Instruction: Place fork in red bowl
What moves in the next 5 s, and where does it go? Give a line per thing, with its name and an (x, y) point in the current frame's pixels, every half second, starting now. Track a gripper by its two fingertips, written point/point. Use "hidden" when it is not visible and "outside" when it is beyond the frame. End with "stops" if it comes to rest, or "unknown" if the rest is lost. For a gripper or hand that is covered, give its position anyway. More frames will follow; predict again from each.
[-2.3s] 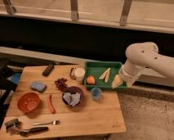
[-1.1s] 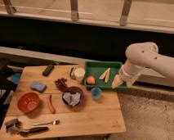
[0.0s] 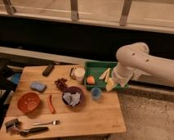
robot's right gripper: (109, 89)/(123, 85) (89, 100)/(102, 90) (75, 110)/(87, 97) (73, 112)/(83, 97) (55, 115)/(64, 99) (44, 119)/(52, 103) (44, 119)/(51, 104) (42, 121)/(48, 106) (41, 121)/(47, 106) (41, 123)/(48, 107) (42, 124)/(49, 109)

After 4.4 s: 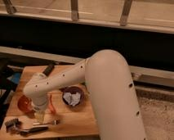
metal fork: (47, 123) (47, 123) (47, 123) (47, 123) (47, 123) (47, 122) (47, 120) (47, 117) (46, 110) (44, 103) (37, 97)
robot's right gripper: (41, 122)/(47, 107) (42, 124)/(48, 109) (43, 126)/(50, 111) (45, 126)/(51, 111) (46, 125)/(52, 111) (47, 124)/(51, 112) (49, 119)/(49, 117) (49, 119)/(49, 117) (49, 115)/(50, 114) (51, 103)/(51, 102) (39, 97)/(40, 95)

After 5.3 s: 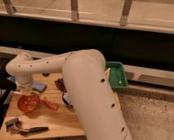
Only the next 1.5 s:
metal fork: (27, 94) (16, 98) (21, 101) (24, 102)
robot's right gripper: (29, 94)/(30, 93) (18, 98)/(20, 95) (21, 105)/(28, 93) (21, 107)/(28, 92)

